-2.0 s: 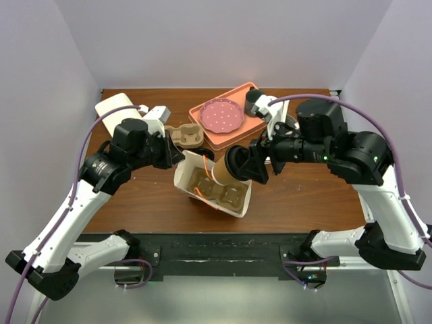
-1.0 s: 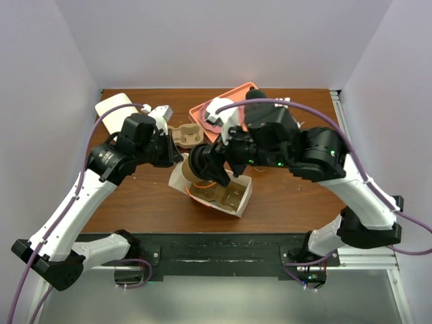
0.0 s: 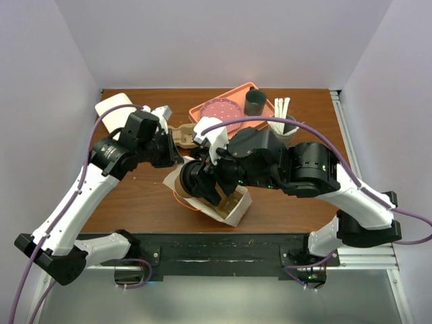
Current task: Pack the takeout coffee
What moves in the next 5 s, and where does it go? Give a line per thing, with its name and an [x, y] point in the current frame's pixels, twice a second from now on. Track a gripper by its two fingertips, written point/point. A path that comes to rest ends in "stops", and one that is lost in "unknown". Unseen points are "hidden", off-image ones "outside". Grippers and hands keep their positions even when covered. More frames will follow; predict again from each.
paper bag with orange handles: [208, 192] [211, 190] [210, 192] [211, 184] [213, 172] [213, 178] [209, 185] [210, 189] [211, 192] [210, 196] [210, 198]
brown coffee cup with black lid: [192, 180] [201, 184] hidden hidden hidden hidden hidden hidden hidden hidden hidden
robot's left gripper: [182, 161]/[182, 161] [183, 158]/[183, 158] [178, 165]/[185, 166] [187, 160]/[187, 160] [187, 153]/[187, 153] [180, 164]/[189, 165] [179, 171]/[190, 173] [185, 185]/[185, 185] [182, 185]/[182, 185] [175, 192]/[184, 196] [180, 199]/[181, 199]
robot's right gripper: [195, 188]/[209, 167] [211, 190]/[225, 169] [219, 196]/[230, 176] [215, 183]/[227, 163] [220, 157]/[231, 138] [213, 187]/[221, 167] [220, 199]/[227, 178] [228, 200]/[235, 180] [222, 196]/[228, 175] [221, 207]/[223, 187] [224, 206]/[227, 186]

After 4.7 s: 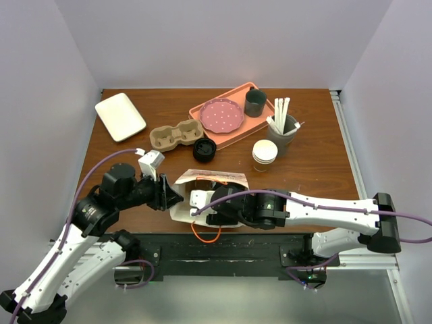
paper bag with orange handles: [210, 198] [209, 199] [211, 200] [209, 198] [210, 197] [210, 195] [203, 185] [199, 179] stops
robot's left gripper: [176, 194]/[183, 197] [181, 199]/[181, 199] [178, 197]/[186, 202] [178, 205]/[178, 205] [178, 203]/[178, 203] [177, 200]/[177, 200] [171, 189]/[171, 189] [166, 187]/[166, 187] stops
robot's right gripper: [223, 209]/[226, 189] [226, 206]/[228, 187] [226, 209]/[227, 190] [226, 209]/[229, 190] [227, 207]/[232, 188] [227, 205]/[233, 187] [221, 194]/[226, 175] [216, 184]/[220, 166] [216, 181]/[219, 163] [215, 176]/[219, 158] [215, 177]/[218, 159]

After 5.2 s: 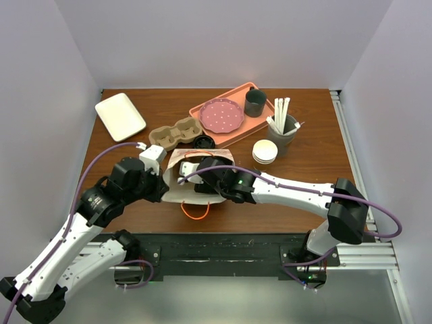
paper bag with orange handles: [198, 175] [199, 174] [200, 173] [201, 171] [201, 169] [203, 168] [206, 169] [209, 169] [210, 167] stops
robot's left gripper: [168, 187]/[168, 187] [169, 187]/[169, 187] [170, 186]/[170, 186] [173, 186]/[173, 186] [174, 186]/[174, 186] [177, 185]/[177, 185] [180, 181]/[180, 181] [182, 180]/[182, 180] [184, 178]/[184, 178] [185, 181]/[185, 181] [185, 182]/[185, 182]
robot's right gripper: [215, 179]/[219, 161] [216, 179]/[220, 162] [215, 176]/[219, 159] [213, 174]/[217, 157] [211, 172]/[216, 155] [212, 172]/[217, 154] [218, 177]/[225, 154] [219, 176]/[227, 152] [220, 177]/[229, 153] [217, 178]/[227, 154] [215, 175]/[225, 151]

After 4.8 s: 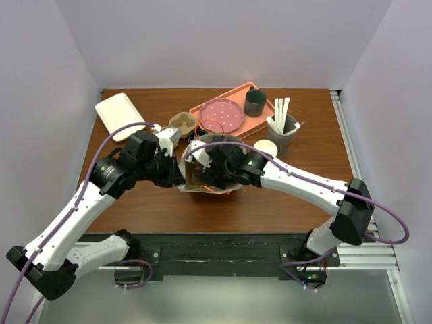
paper bag with orange handles: [212, 165] [211, 166] [211, 167] [210, 166] [208, 166] [205, 163] stops
brown coffee cup with black lid: hidden hidden [217, 177] [217, 174] [216, 167] hidden hidden [217, 165] stops
robot's left gripper: [185, 181]/[185, 181] [184, 182]/[184, 182] [183, 180]/[186, 180] [179, 168]/[187, 169] [175, 154]/[184, 155] [173, 142]/[184, 143] [170, 133]/[183, 135] [165, 132]/[181, 135] [151, 134]/[177, 141] [156, 140]/[181, 146] [159, 140]/[184, 144]
robot's right gripper: [217, 177]/[227, 154] [215, 174]/[226, 151] [214, 170]/[225, 146] [213, 164]/[226, 140] [209, 146]/[224, 123] [210, 126]/[229, 105] [215, 107]/[238, 94] [232, 96]/[260, 88] [294, 109]/[303, 110] [285, 106]/[294, 107] [282, 106]/[287, 107]

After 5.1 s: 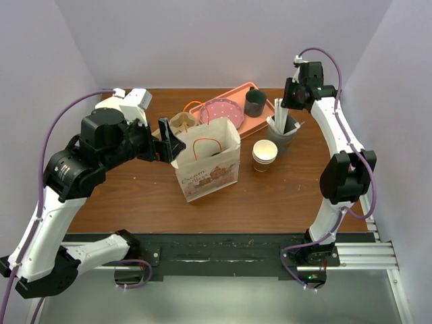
robot's left gripper: [159, 140]/[184, 144] [162, 139]/[186, 143] [163, 140]/[187, 143] [162, 140]/[187, 143] [163, 141]/[187, 145] [164, 143]/[188, 147] [163, 145]/[187, 150] stops
robot's right gripper: [282, 105]/[287, 105] [282, 105]/[286, 105] [282, 104]/[285, 104] [283, 104]/[284, 104] [284, 104]/[285, 104] [291, 98]/[293, 98] [293, 106]/[294, 106] [290, 101]/[294, 101] [286, 101]/[290, 101] [288, 99]/[289, 99] [289, 98]/[289, 98]

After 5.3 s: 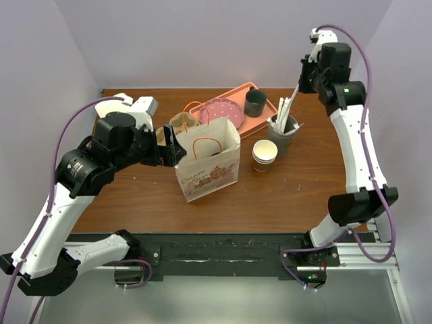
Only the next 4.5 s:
white wrapped straw: [290, 104] [278, 82] [226, 104] [188, 138] [184, 154] [186, 160] [207, 158] [211, 157] stops
robot's left gripper: [160, 148]/[185, 151] [151, 150]/[177, 152] [139, 151]/[165, 154] [131, 153]/[158, 155] [121, 156]/[148, 157] [132, 147]/[158, 152] [149, 147]/[169, 156] [150, 148]/[169, 155] [149, 148]/[167, 154] [147, 149]/[165, 155]
robot's right gripper: [300, 81]/[300, 81] [292, 52]/[292, 52] [241, 78]/[241, 78] [176, 118]/[176, 118] [172, 138]/[174, 136] [194, 130]/[221, 118] [253, 141]/[276, 142] [264, 146]/[287, 146] [262, 148]/[285, 148] [267, 151]/[290, 152]

